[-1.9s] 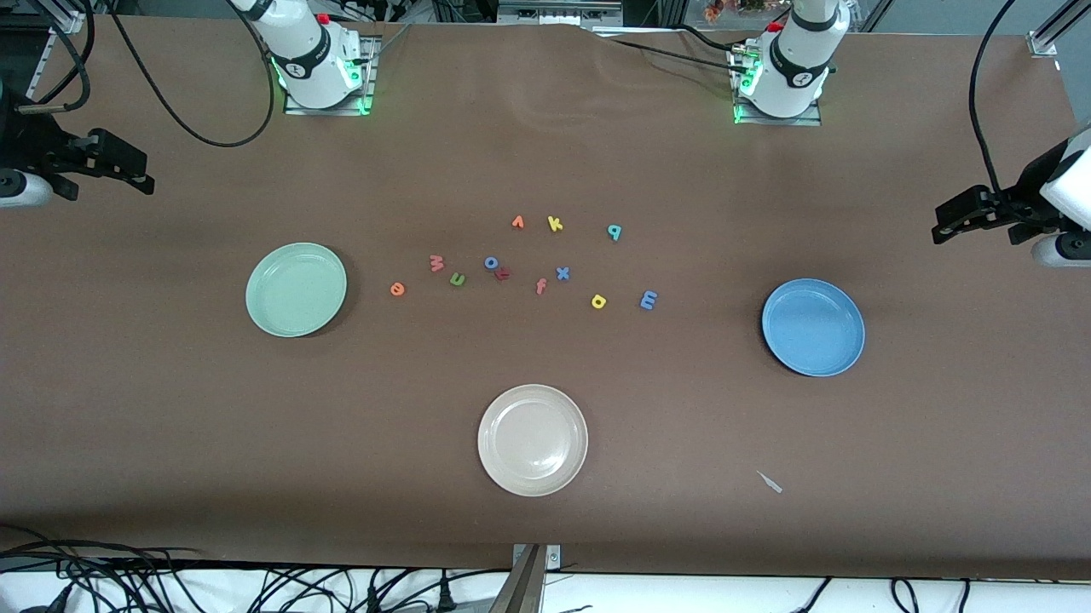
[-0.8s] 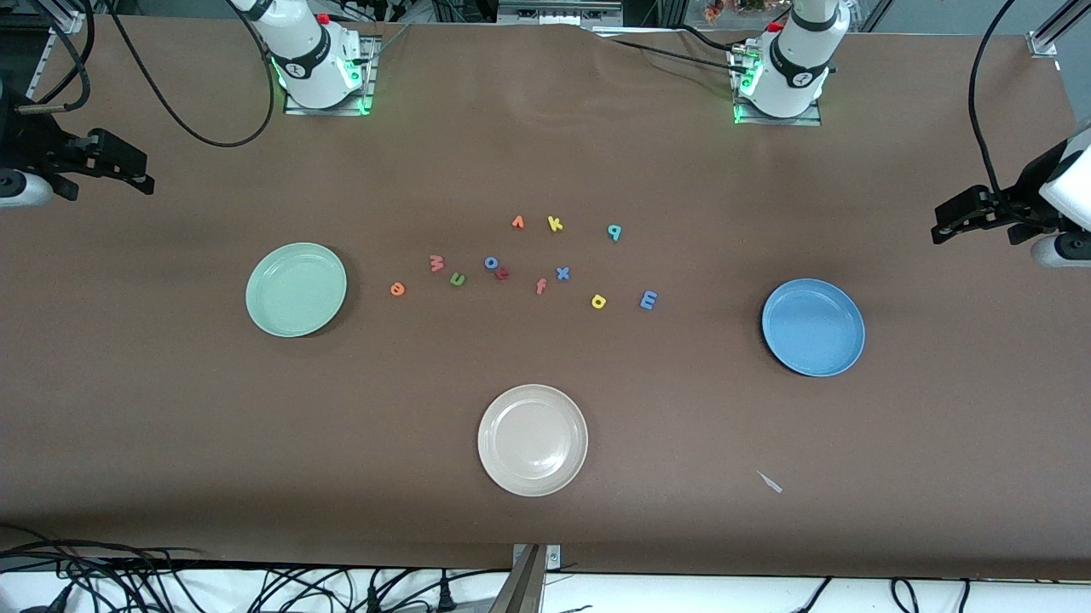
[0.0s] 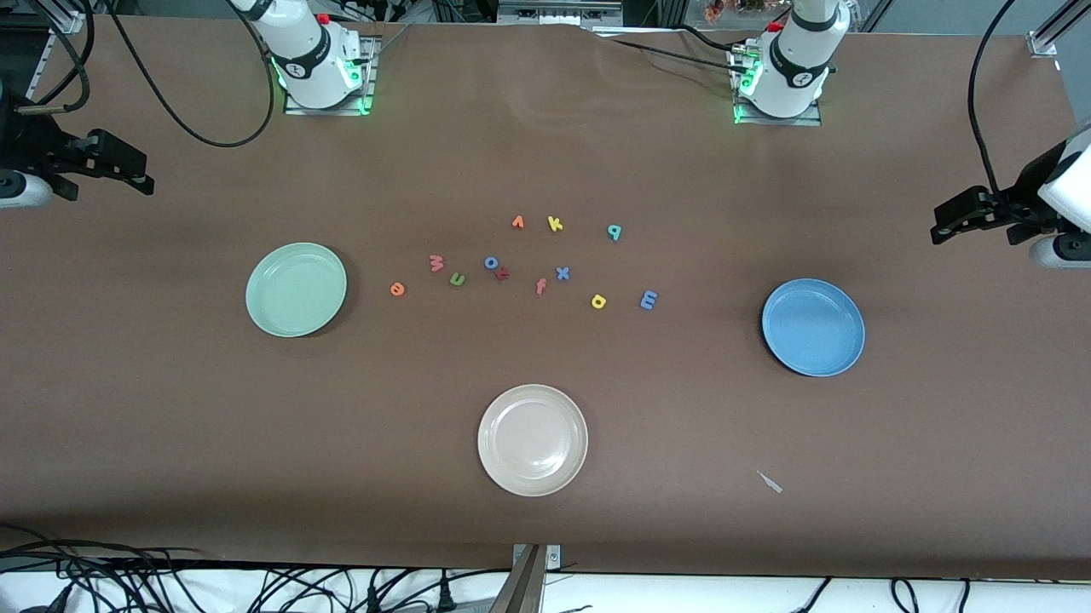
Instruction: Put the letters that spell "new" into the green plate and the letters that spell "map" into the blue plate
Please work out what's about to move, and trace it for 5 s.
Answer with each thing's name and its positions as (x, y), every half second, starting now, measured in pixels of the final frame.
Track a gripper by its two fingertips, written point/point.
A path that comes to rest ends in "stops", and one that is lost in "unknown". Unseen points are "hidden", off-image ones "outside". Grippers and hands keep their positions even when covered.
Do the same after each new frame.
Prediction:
robot's left gripper: (935, 236)/(1006, 237) (934, 237)/(1005, 237) (934, 237)/(1005, 237) (934, 237)/(1005, 237) (934, 237)/(1004, 238) (927, 238)/(997, 239) (849, 261)/(913, 270) (753, 278)/(806, 292) (681, 281)/(728, 295) (639, 290)/(682, 300) (633, 296)/(669, 303)

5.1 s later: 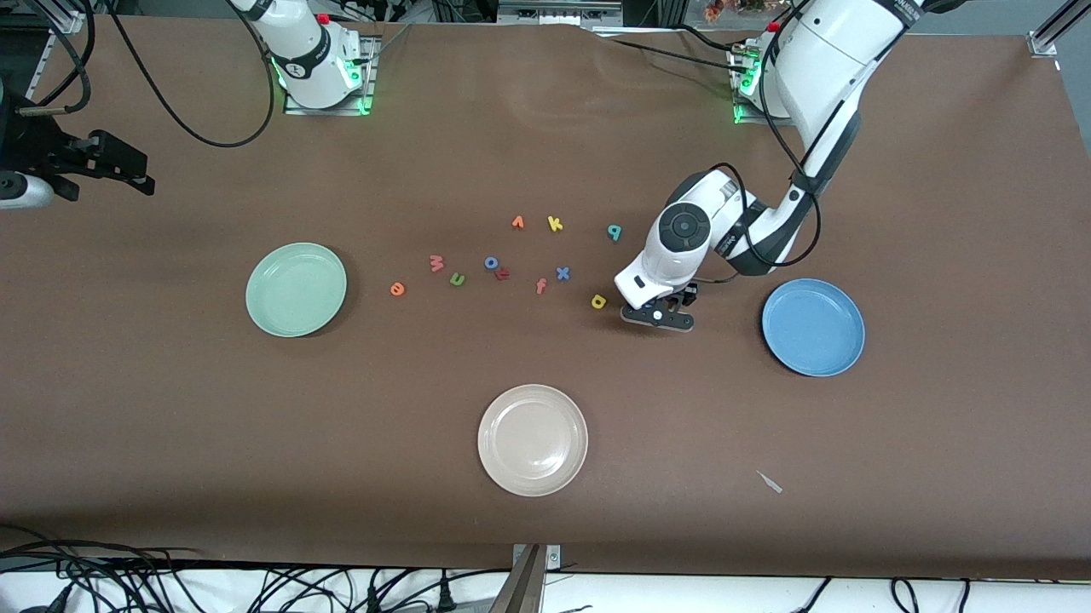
robot's left gripper: (634, 296)/(668, 303) (639, 299)/(658, 303) (644, 303)/(657, 305) (707, 317)/(720, 321) (791, 320)/(804, 327) (812, 314)/(827, 324) (781, 310)/(823, 330) (699, 310)/(746, 317) (626, 303)/(671, 299) (595, 305)/(637, 296) (587, 301)/(628, 292)
robot's right gripper: (80, 194)/(149, 188) (80, 194)/(149, 189) (80, 194)/(149, 190) (79, 192)/(147, 190) (83, 193)/(148, 191) (96, 197)/(160, 195) (141, 205)/(204, 200) (218, 222)/(279, 219) (276, 264)/(334, 263) (325, 302)/(375, 304) (362, 295)/(406, 302)

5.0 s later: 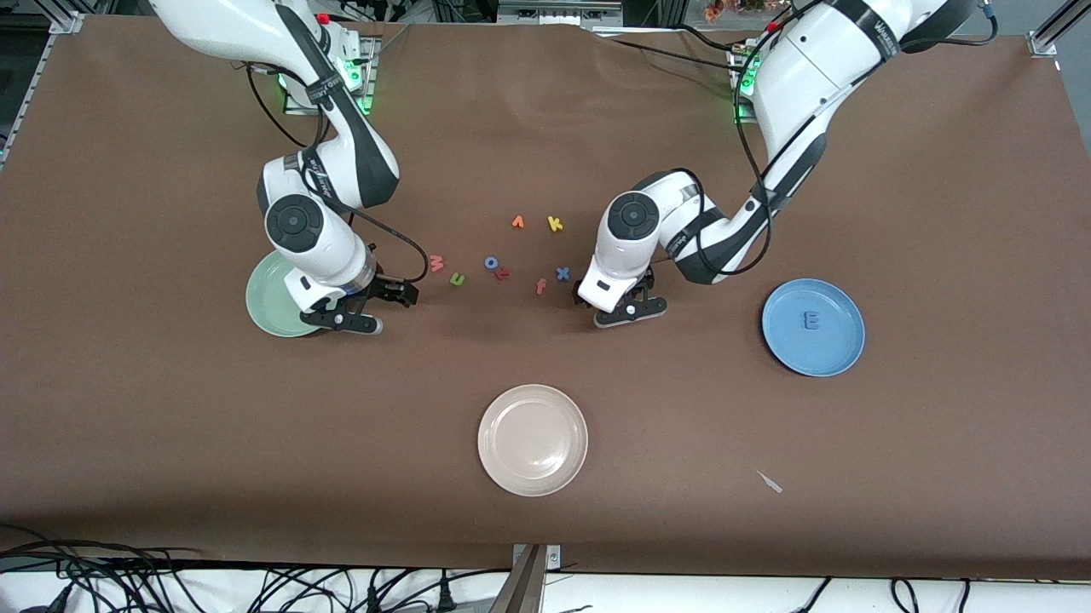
robot's left gripper: (588, 301)/(629, 292) (587, 303)/(622, 295) (582, 306)/(612, 299) (583, 306)/(611, 300) (589, 305)/(603, 302) (611, 313)/(626, 310) (677, 322)/(692, 322) (752, 325)/(767, 328) (782, 316)/(797, 320) (785, 312)/(818, 326) (723, 309)/(767, 316)
robot's right gripper: (361, 296)/(405, 303) (371, 289)/(413, 297) (376, 281)/(416, 289) (380, 280)/(419, 288) (381, 279)/(418, 286) (387, 284)/(415, 289) (389, 289)/(416, 294) (395, 293)/(409, 295) (382, 293)/(395, 295) (298, 292)/(312, 292) (280, 287)/(294, 286)

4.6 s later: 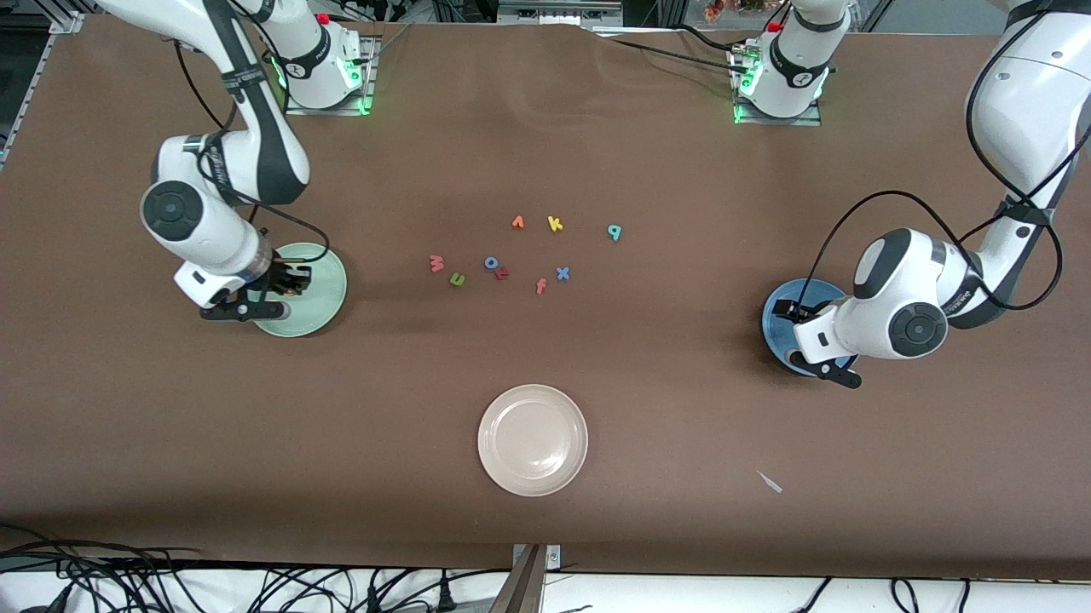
robot's left gripper: (780, 312)/(819, 328) (708, 305)/(753, 311) (635, 269)/(679, 270) (592, 236)/(634, 239) (594, 225)/(631, 233) (602, 228)/(624, 232) (609, 230)/(622, 233) (612, 236)/(625, 238) (644, 259)/(658, 260) (700, 285)/(714, 288) (792, 303)/(805, 308)
robot's right gripper: (283, 291)/(298, 291) (282, 286)/(296, 285) (274, 283)/(304, 282) (332, 277)/(363, 279) (397, 255)/(429, 260) (413, 262)/(447, 261) (419, 264)/(451, 262) (427, 266)/(447, 265) (424, 272)/(436, 270) (336, 280)/(349, 278) (307, 272)/(321, 270)

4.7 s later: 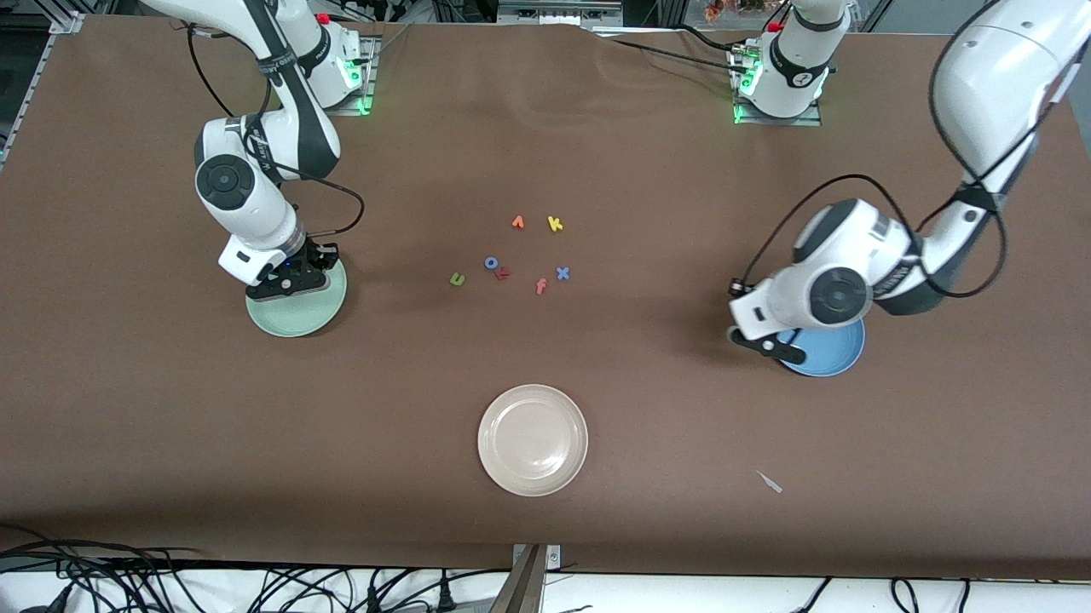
green letter n: (457, 279) (457, 279) (457, 279) (457, 279) (457, 279) hidden hidden hidden hidden hidden (278, 293)
robot's left gripper: (745, 295)/(759, 300) (817, 304)/(830, 310) (817, 301)/(847, 315) (821, 311)/(864, 330) (831, 320)/(875, 338) (841, 323)/(887, 340) (849, 325)/(896, 342) stops
robot's right gripper: (308, 277)/(321, 274) (305, 272)/(323, 269) (312, 273)/(338, 269) (383, 273)/(410, 274) (442, 273)/(466, 279) (451, 276)/(470, 281) (452, 279)/(463, 282) (376, 283)/(389, 284) (288, 282)/(301, 281) (249, 282)/(262, 280) (245, 282)/(269, 279)

